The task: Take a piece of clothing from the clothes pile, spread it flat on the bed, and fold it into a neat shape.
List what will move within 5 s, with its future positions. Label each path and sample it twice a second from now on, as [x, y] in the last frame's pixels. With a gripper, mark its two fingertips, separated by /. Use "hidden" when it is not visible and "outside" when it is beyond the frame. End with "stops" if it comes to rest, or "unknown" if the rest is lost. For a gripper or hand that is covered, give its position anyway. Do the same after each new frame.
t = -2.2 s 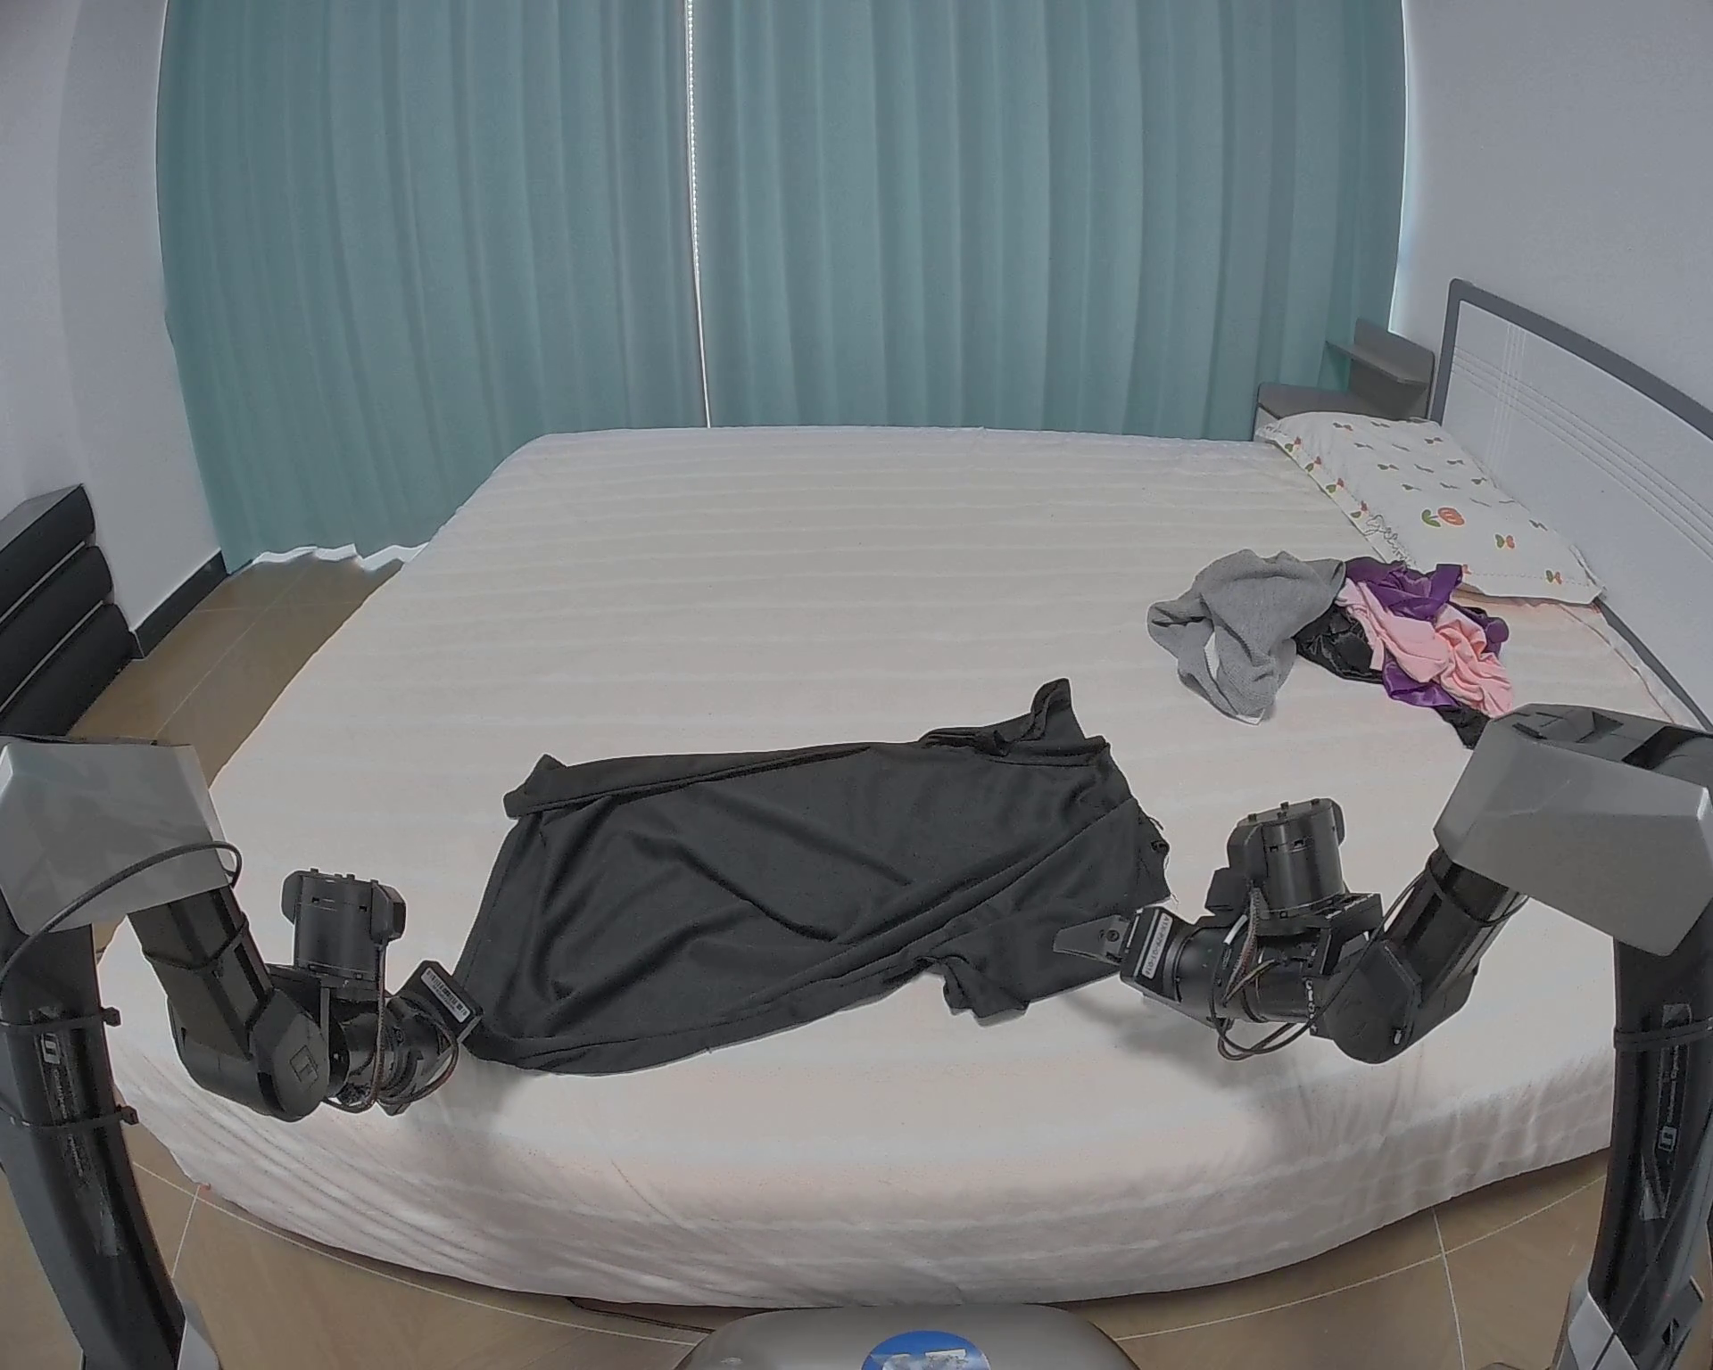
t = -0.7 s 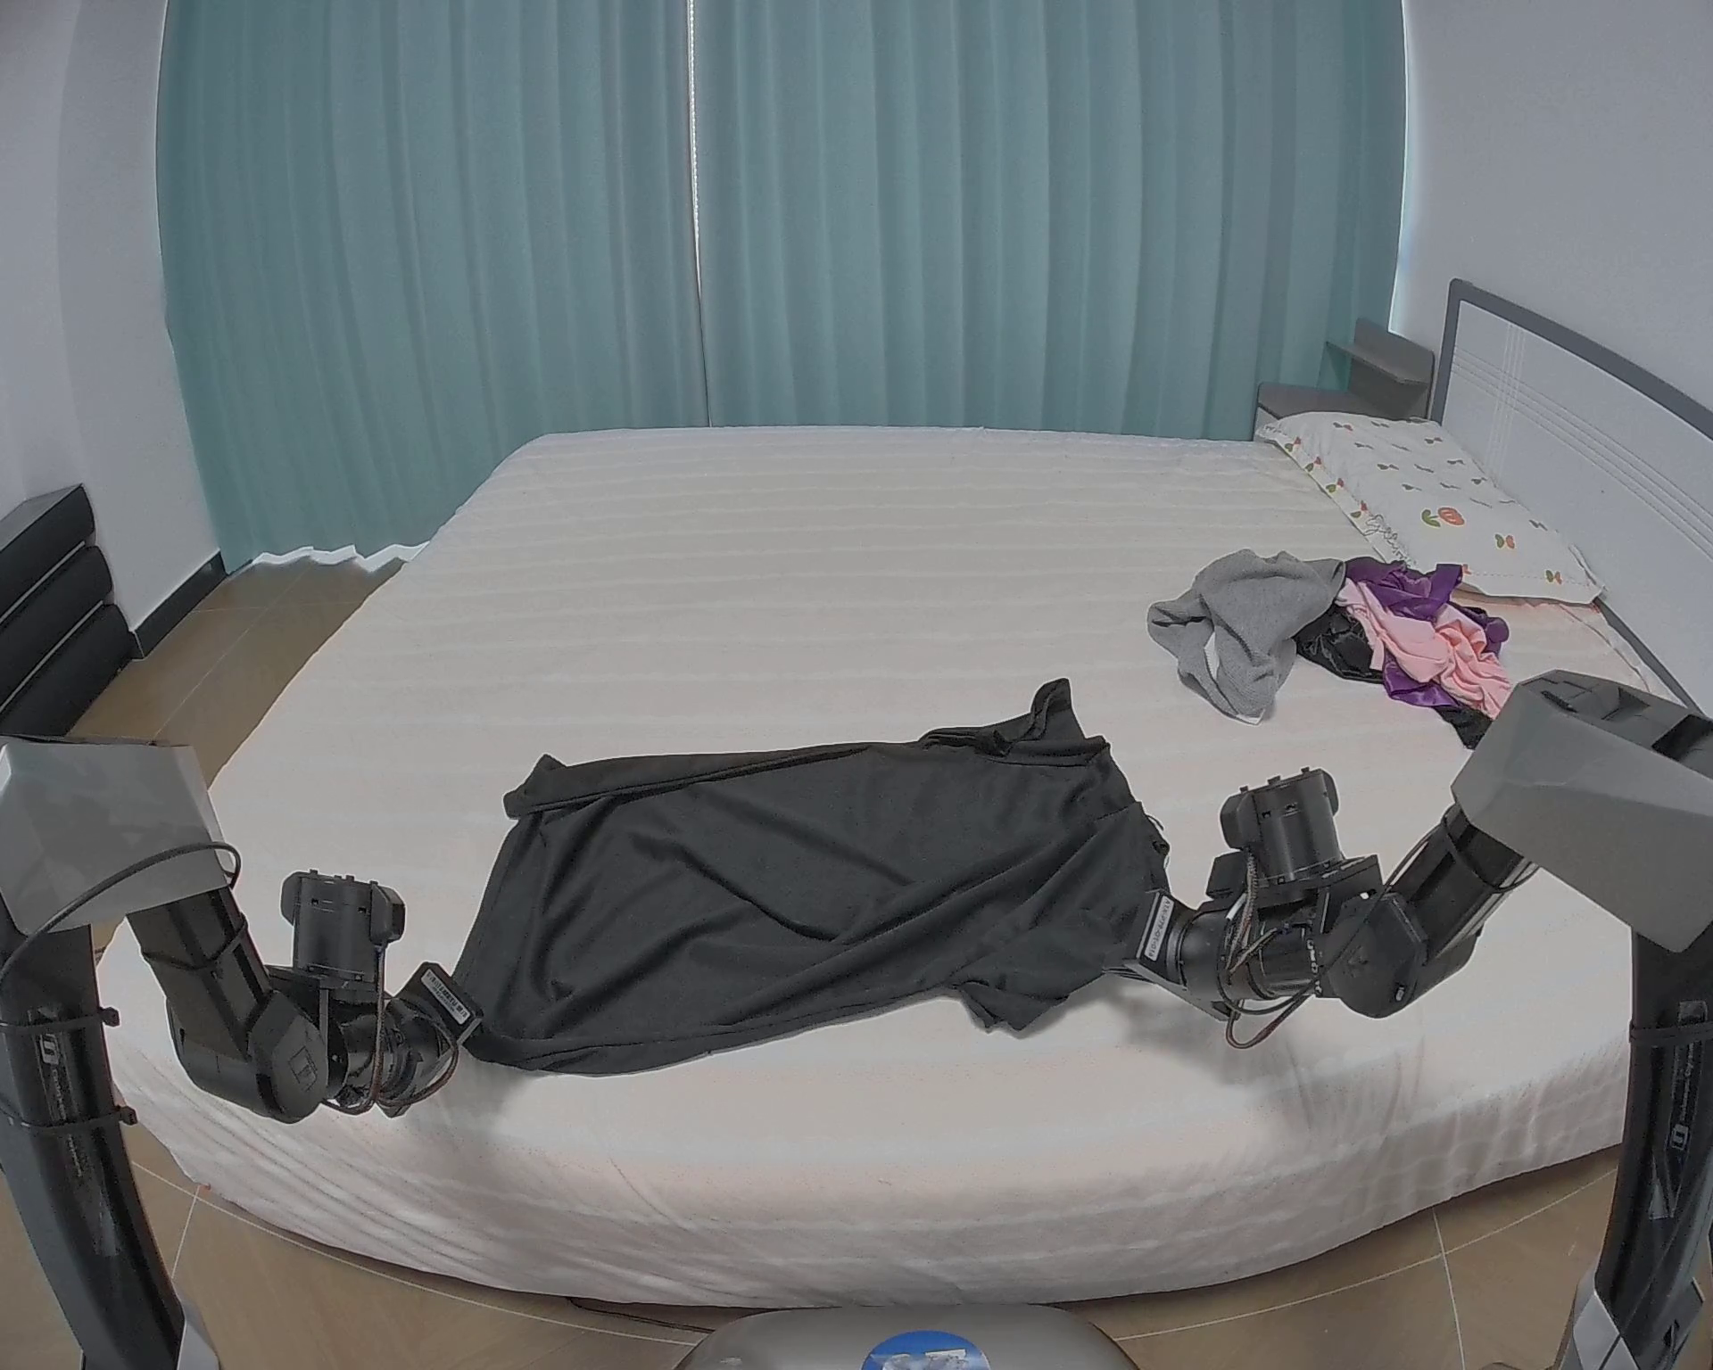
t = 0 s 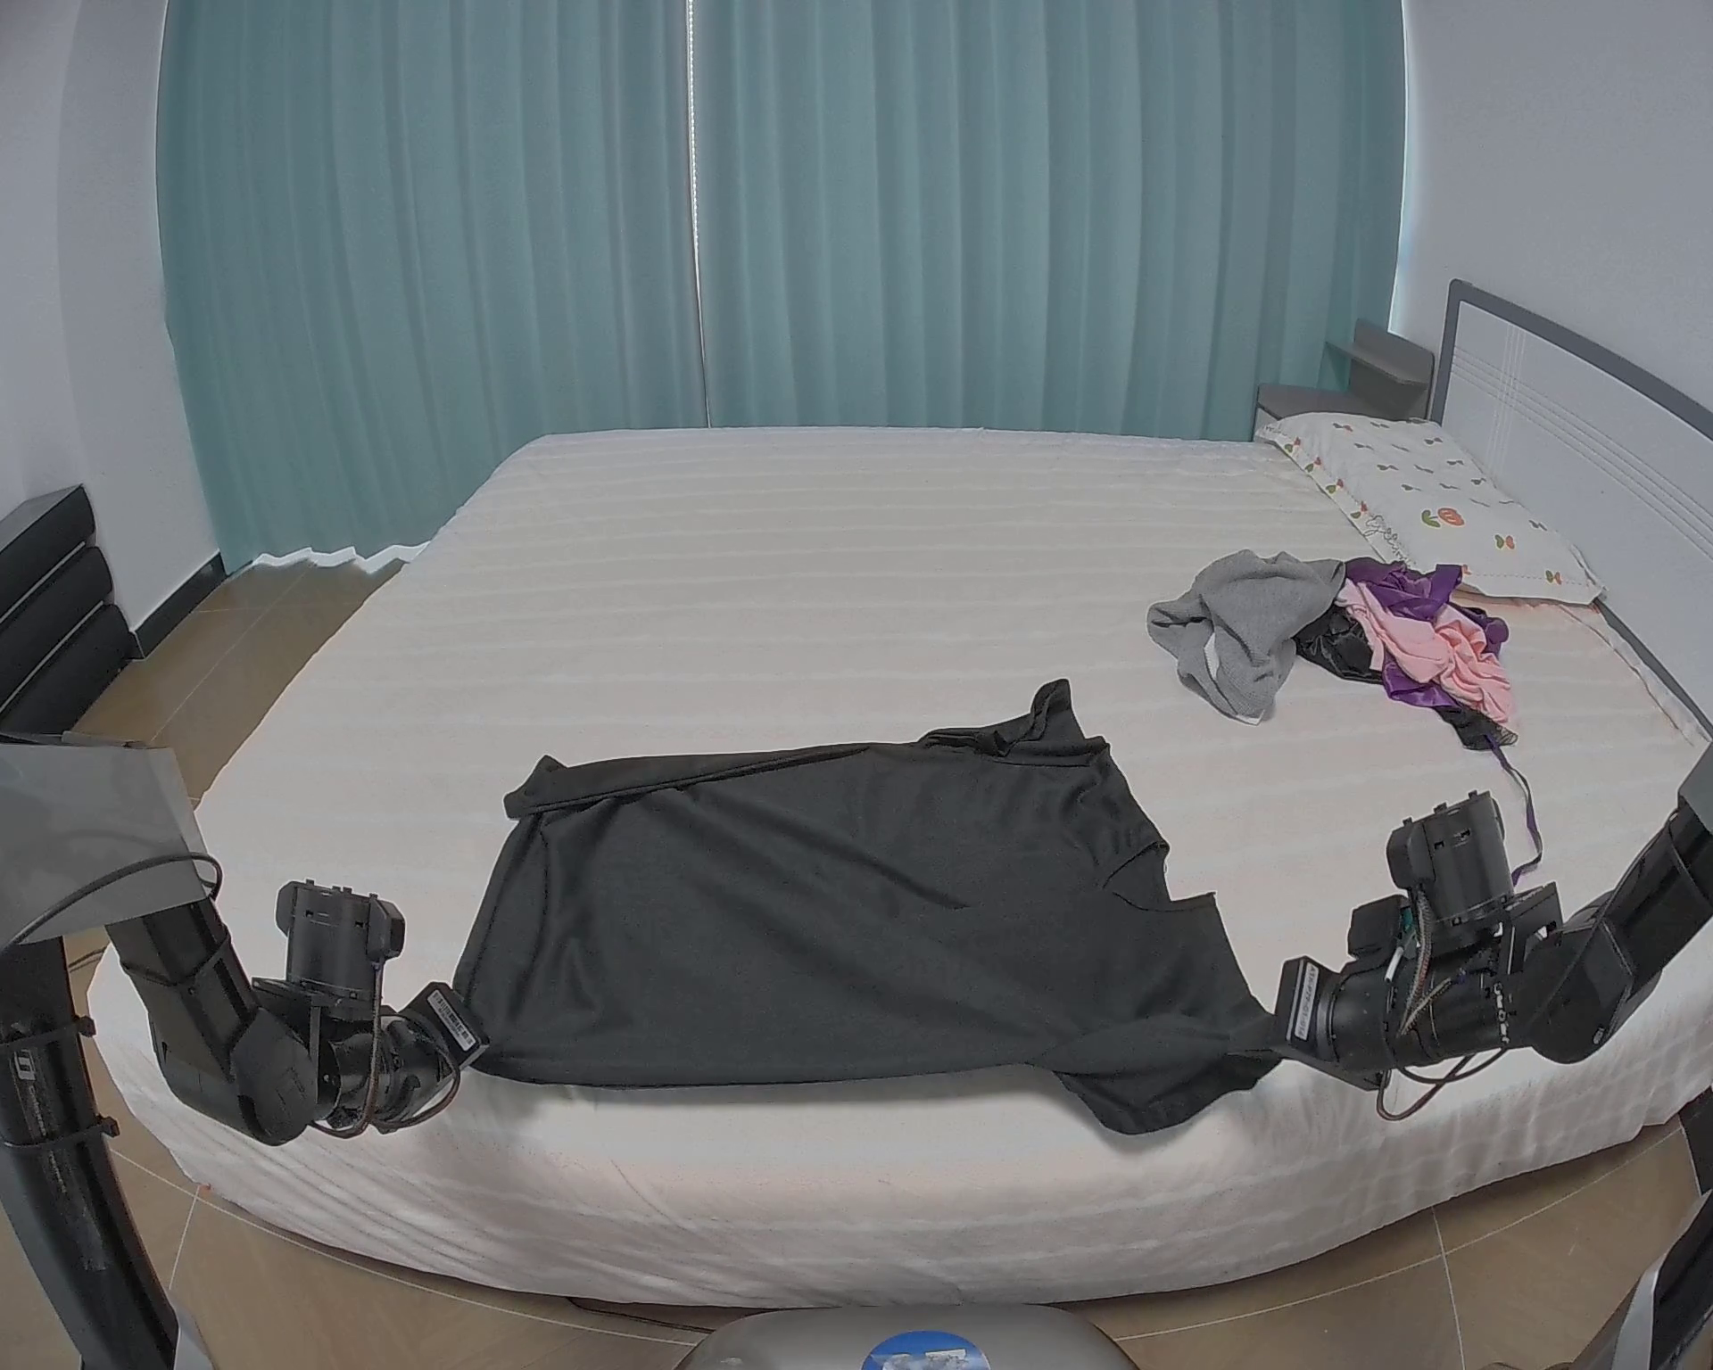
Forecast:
black T-shirt: [846, 921] [848, 935] [848, 939] [853, 946] [853, 956] [848, 966] [846, 966] [868, 968] [908, 984] [914, 1022] [915, 1030]
robot's left gripper: [466, 1056]/[471, 1052] [474, 1070]/[478, 1066] [470, 1083]/[475, 1079] [462, 1098]/[467, 1095] [445, 1111]/[451, 1108] [418, 1121]/[505, 1072] [406, 1048]/[484, 969] [413, 1043]/[484, 958] [421, 1044]/[493, 957] [432, 1008]/[501, 919] [510, 896]/[578, 810]
robot's right gripper: [1236, 1047]/[1241, 1050] [1198, 1053]/[1291, 1082] [1175, 1017]/[1260, 1049] [1257, 1032]/[1261, 1034] [1284, 1048]/[1288, 1050] [1216, 1052]/[1290, 1094] [1225, 1015]/[1294, 1073] [1229, 1010]/[1295, 1068] stops

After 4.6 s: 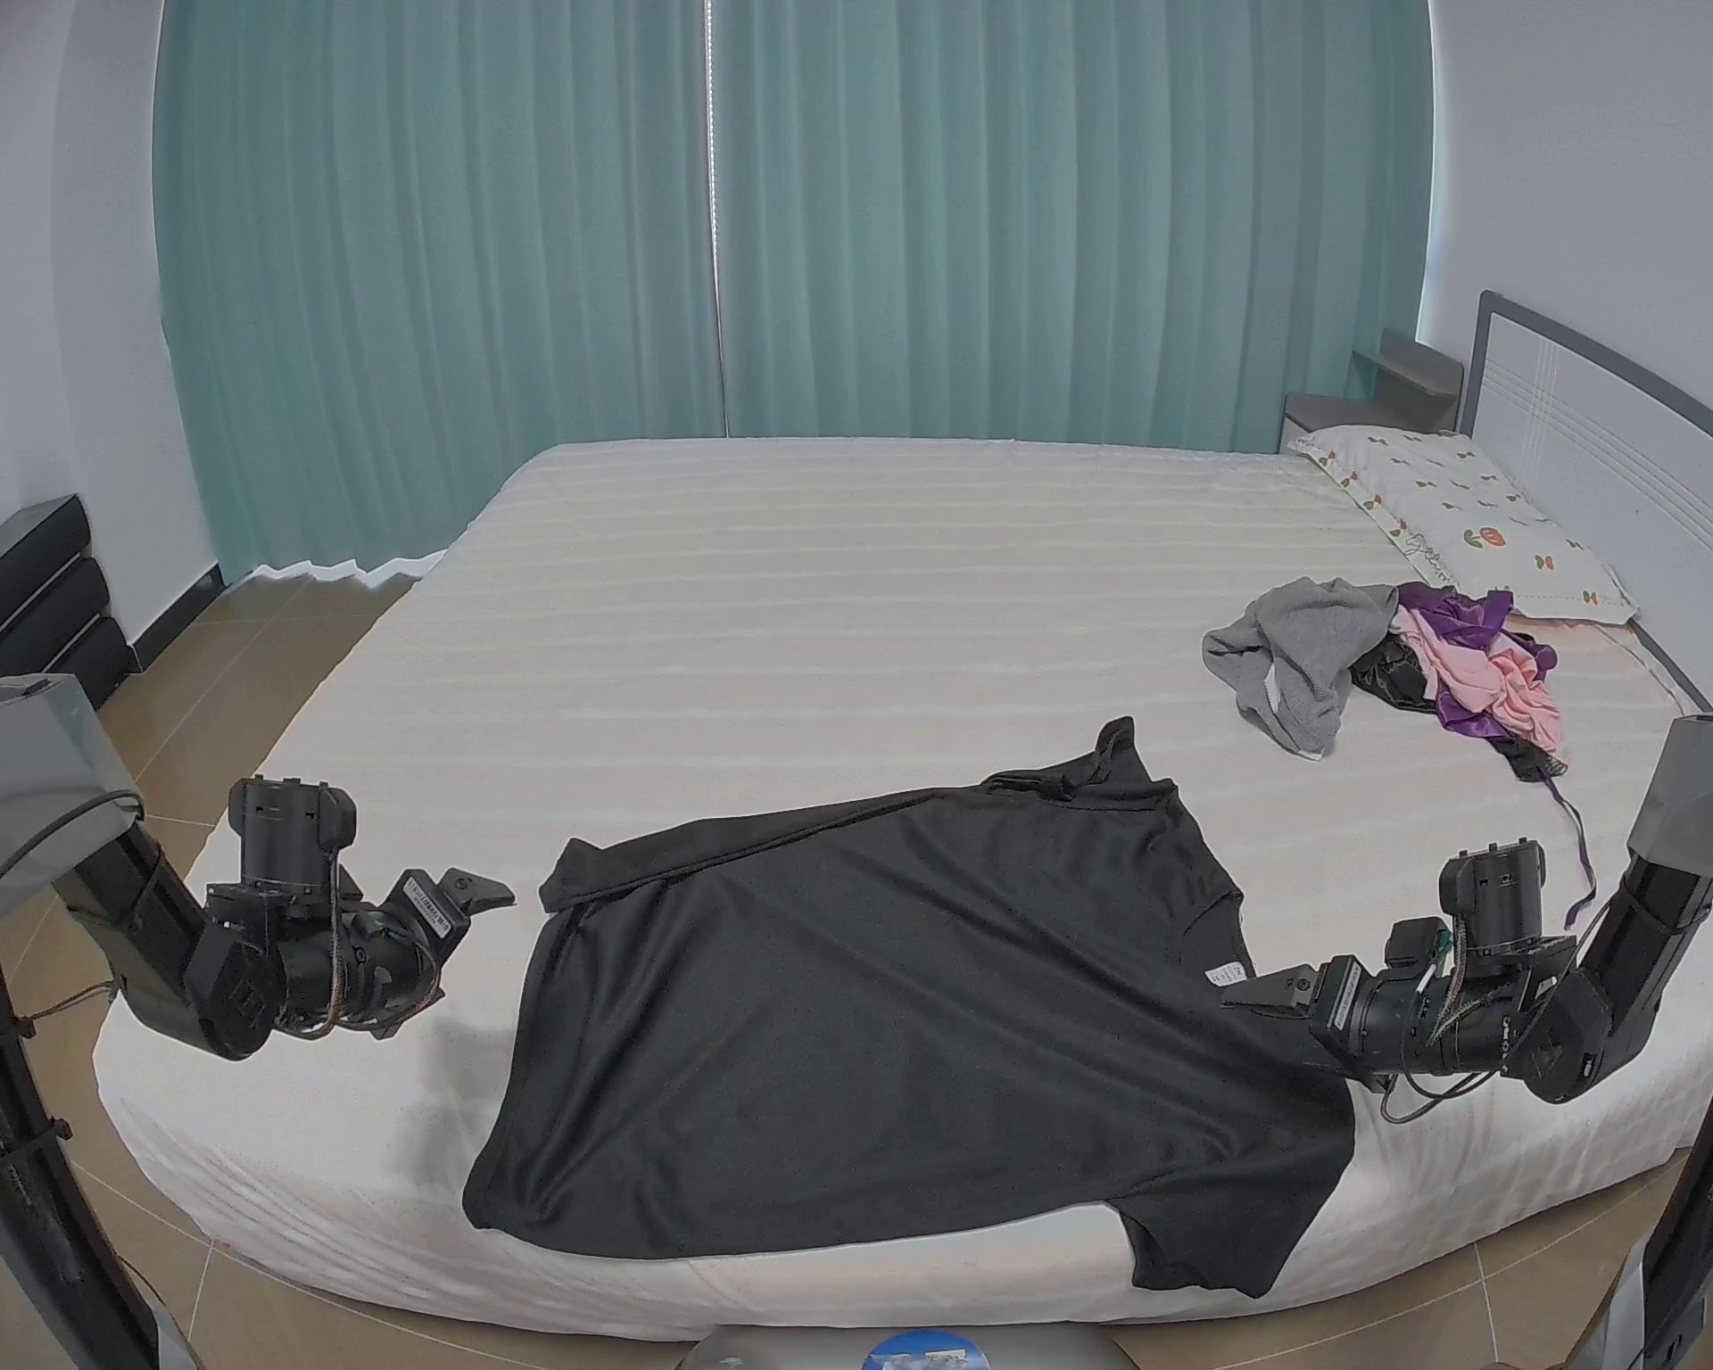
robot's left gripper: [441, 989]/[509, 898] [526, 875]/[595, 792] [544, 912]/[619, 843] [568, 856]/[573, 852] [550, 803]/[554, 799] [522, 825]/[570, 739] [517, 847]/[565, 756] [504, 877]/[554, 783] stops
robot's right gripper: [1227, 1001]/[1294, 1059] [1226, 997]/[1293, 1055] [1222, 990]/[1289, 1048] [1222, 992]/[1289, 1049] [1221, 989]/[1287, 1047] [1222, 957]/[1287, 1016] [1194, 836]/[1264, 893] [1162, 832]/[1237, 878] [1160, 828]/[1234, 874] stops

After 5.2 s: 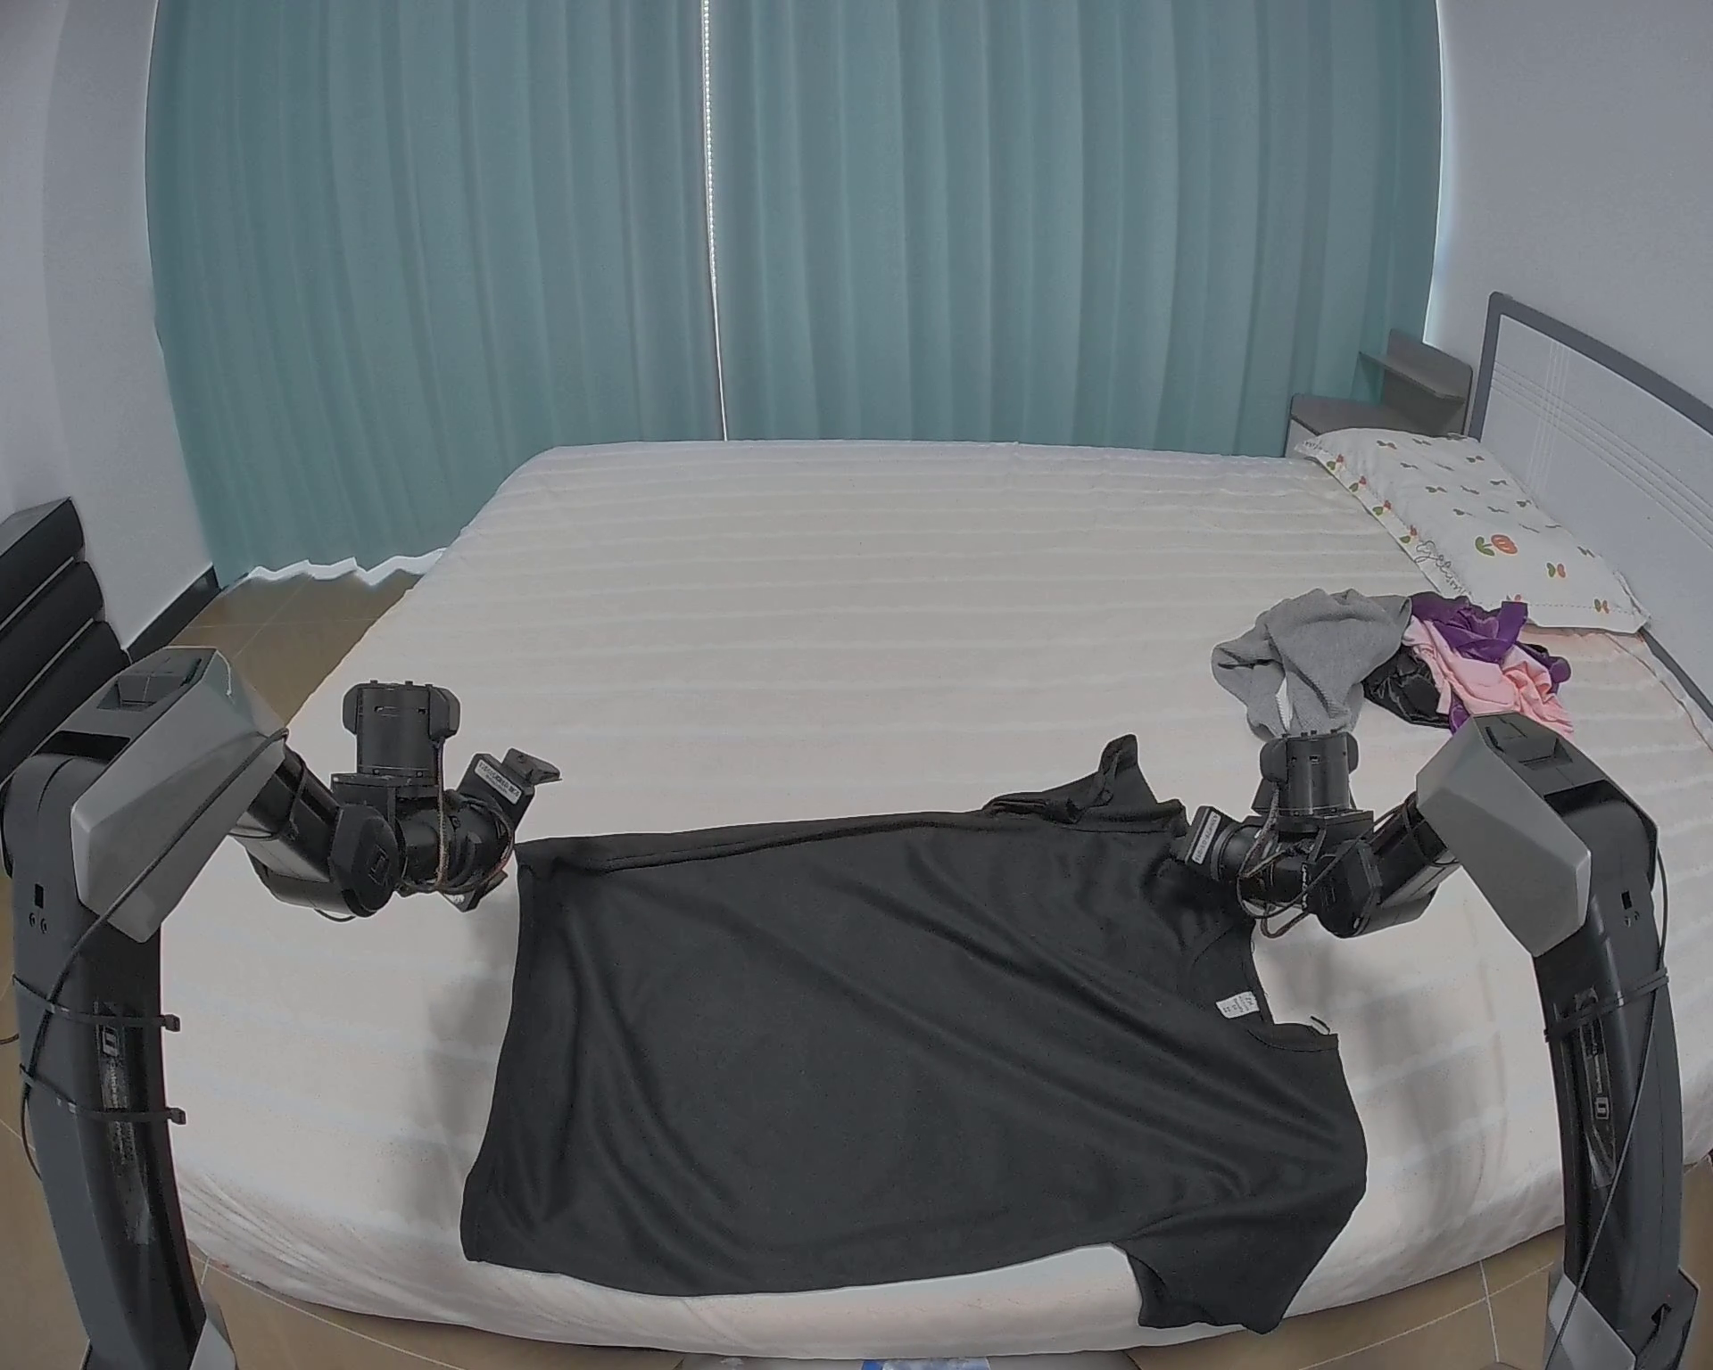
robot's left gripper: [501, 873]/[552, 779] [507, 884]/[565, 797] [511, 860]/[570, 778] [528, 885]/[590, 805] [545, 881]/[608, 798] [586, 895]/[654, 814] [593, 860]/[661, 781] [542, 770]/[581, 680] [539, 828]/[593, 750] [565, 841]/[621, 770] [582, 811]/[585, 807]
robot's right gripper: [1180, 853]/[1193, 860] [1202, 800]/[1207, 803] [1230, 787]/[1235, 790] [1230, 795]/[1234, 798] [1207, 797]/[1244, 824] [1188, 788]/[1258, 838] [1194, 789]/[1264, 840] [1196, 781]/[1265, 832] [1196, 793]/[1265, 843] [1192, 800]/[1261, 850] [1211, 826]/[1223, 835]

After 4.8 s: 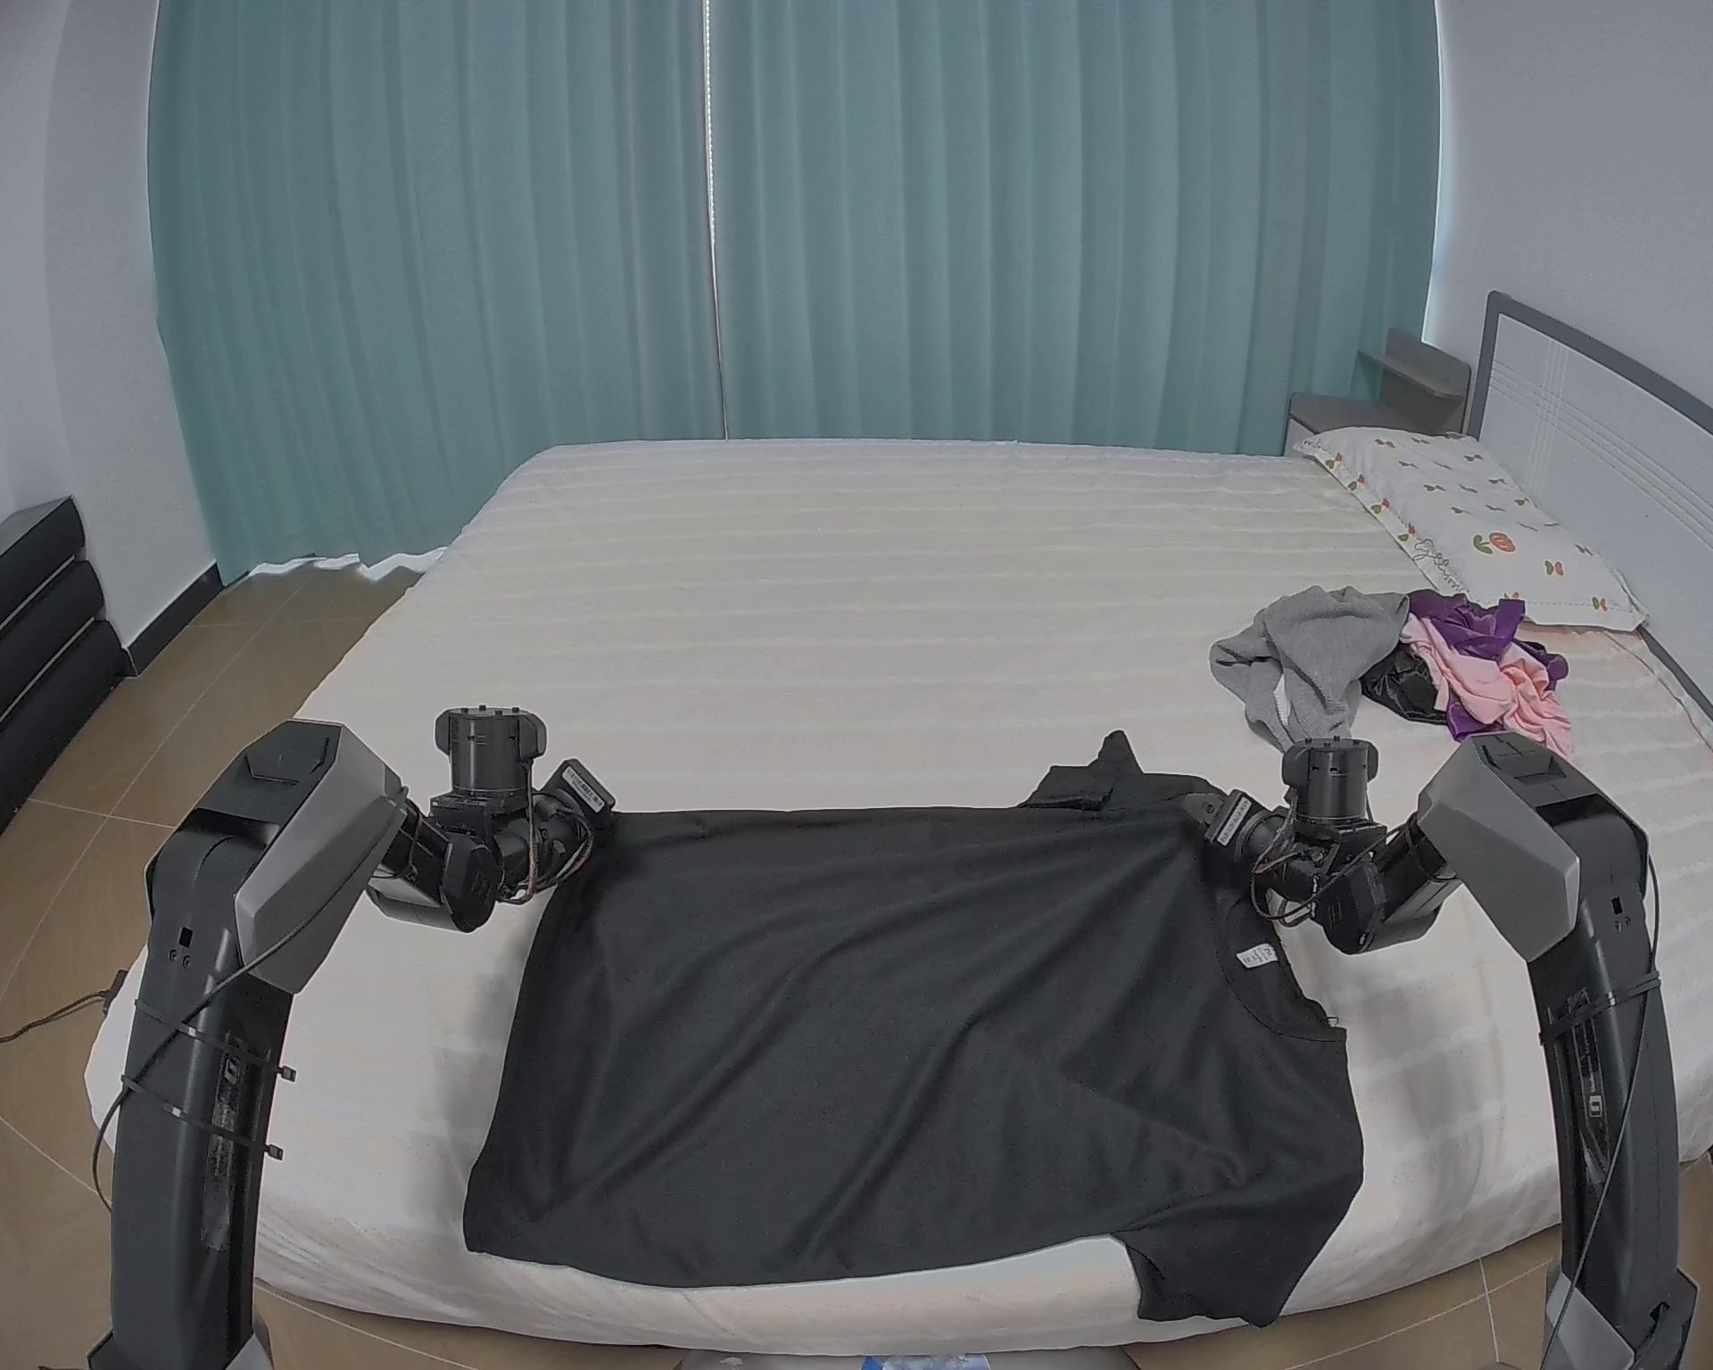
black T-shirt: [907, 1036] [907, 1030] [915, 996] [918, 992] [918, 1003] [918, 998] [918, 984] [918, 970] [910, 943] [882, 946] [867, 950]
robot's left gripper: [590, 814]/[596, 807] [568, 788]/[571, 783] [545, 750]/[548, 745] [539, 731]/[542, 726] [534, 800]/[579, 723] [509, 863]/[562, 776] [466, 996]/[525, 894] [470, 1067]/[526, 967] [485, 1081]/[537, 976] [486, 1086]/[540, 983] [459, 1081]/[522, 987]
robot's right gripper: [1189, 812]/[1250, 854] [1218, 804]/[1222, 807] [1232, 740]/[1236, 743] [1230, 743]/[1234, 746] [1186, 773]/[1252, 820] [1233, 826]/[1298, 880] [1295, 964]/[1361, 1019] [1318, 1023]/[1375, 1076] [1302, 1052]/[1362, 1103] [1291, 1064]/[1352, 1112] [1275, 1064]/[1337, 1110]

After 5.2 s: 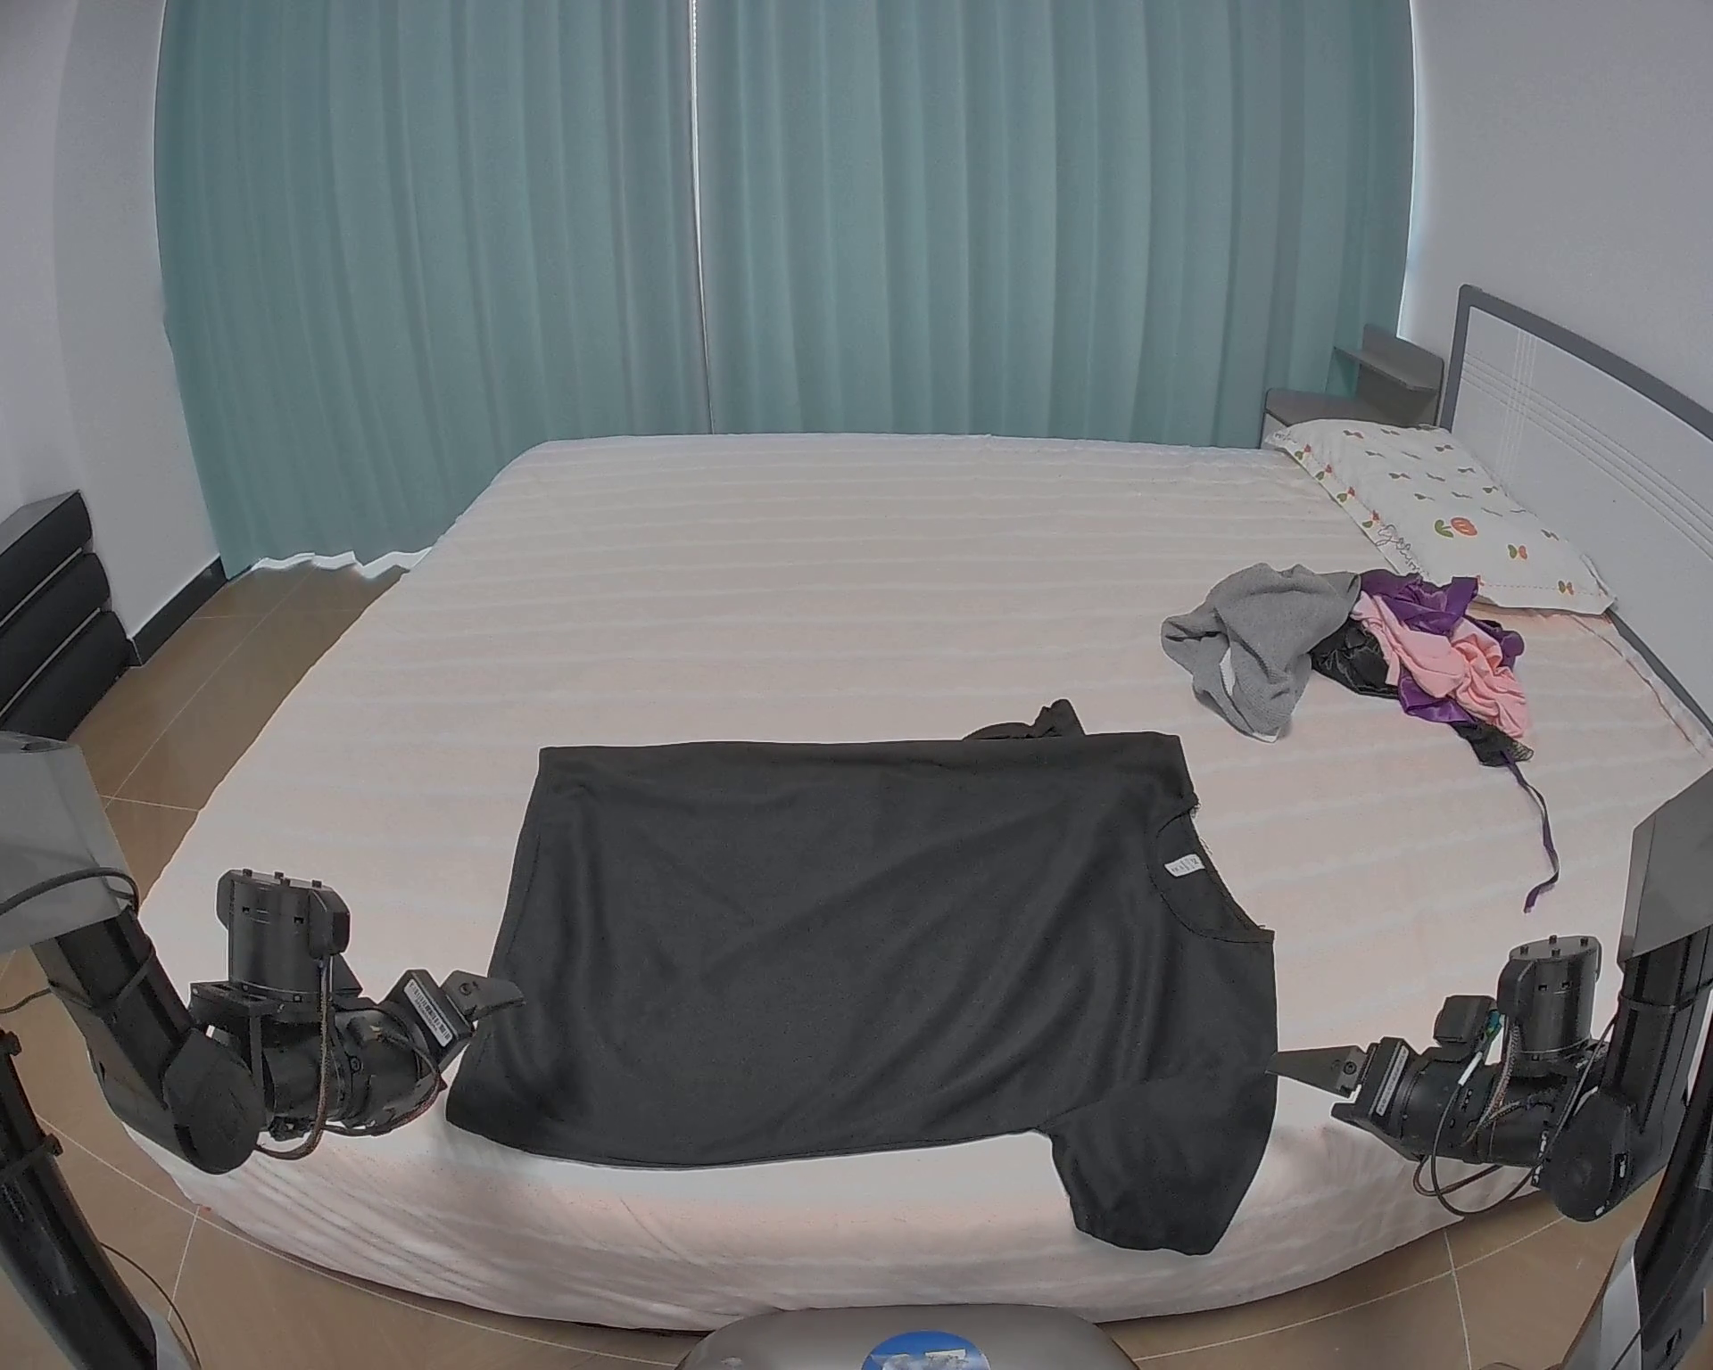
robot's left gripper: [440, 1082]/[514, 1001] [442, 1108]/[522, 1040] [467, 1082]/[471, 1079] [433, 1068]/[437, 1064] [414, 1119]/[491, 1063] [437, 1130]/[522, 1077] [458, 1123]/[540, 1068] [472, 1117]/[477, 1113] stops
robot's right gripper: [1274, 1066]/[1336, 1112] [1273, 1067]/[1335, 1113] [1273, 1067]/[1335, 1114] [1275, 1064]/[1337, 1110] [1274, 1066]/[1335, 1112] [1272, 1068]/[1334, 1114] [1271, 1069]/[1333, 1114] [1271, 1068]/[1333, 1113] [1246, 1075]/[1310, 1114] [1206, 1048]/[1274, 1086] [1209, 1025]/[1275, 1065]

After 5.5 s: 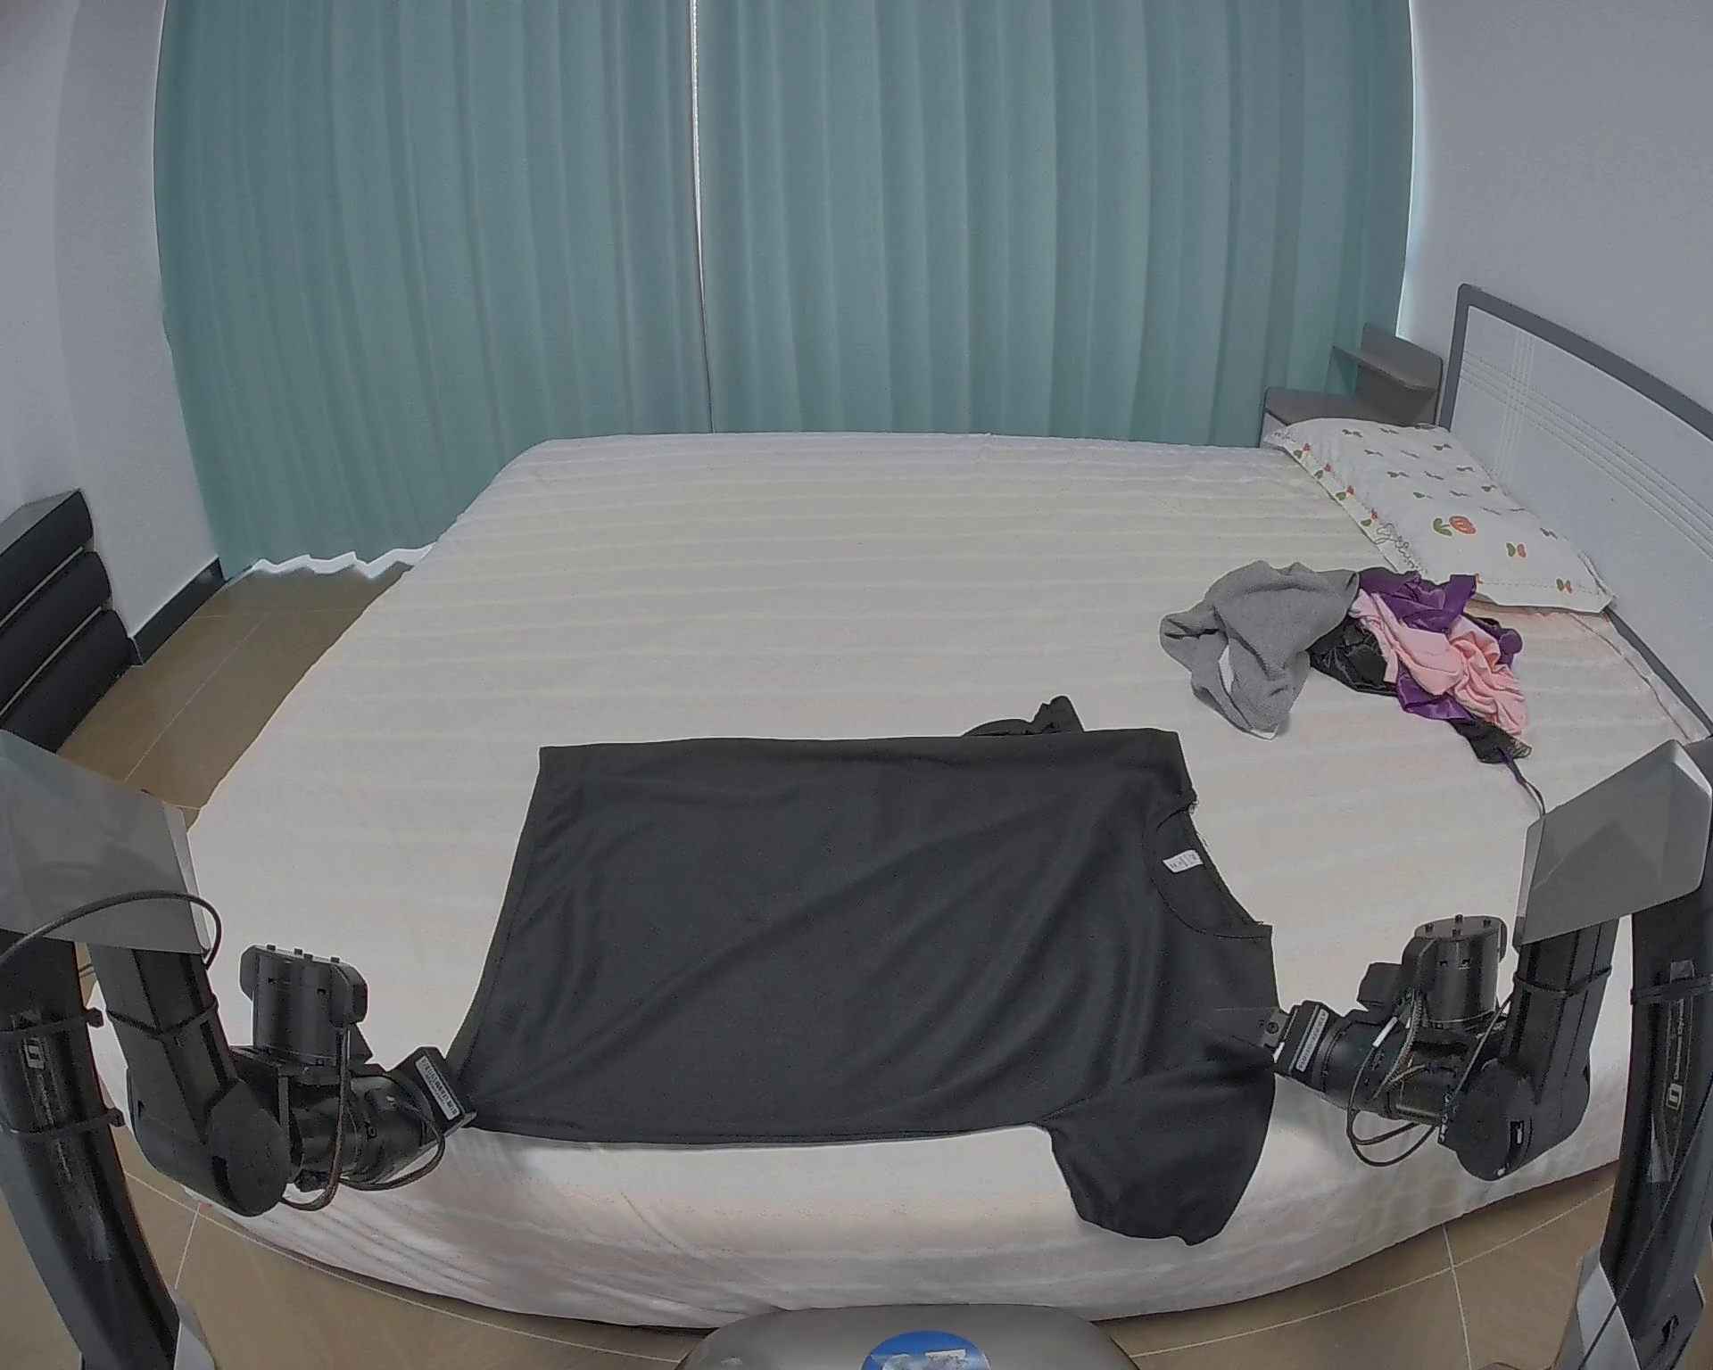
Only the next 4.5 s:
black T-shirt: [867, 942] [864, 933] [862, 928] [862, 928] [862, 928] [862, 929] [864, 932] [869, 947] [875, 975] [878, 1011]
robot's left gripper: [463, 1110]/[469, 1106] [464, 1107]/[469, 1103] [464, 1106]/[469, 1102] [463, 1105]/[468, 1101] [463, 1106]/[468, 1102] [463, 1106]/[468, 1102] [463, 1110]/[468, 1106] [458, 1130]/[463, 1127] [446, 1159]/[452, 1156] [441, 1216]/[448, 1215]
robot's right gripper: [1216, 1022]/[1284, 1063] [1243, 990]/[1247, 993] [1231, 946]/[1239, 951] [1225, 955]/[1291, 995] [1211, 1063]/[1279, 1082] [1173, 1071]/[1238, 1091] [1226, 1086]/[1229, 1087] [1279, 1132]/[1283, 1132] [1294, 1188]/[1298, 1188] [1313, 1224]/[1318, 1223]

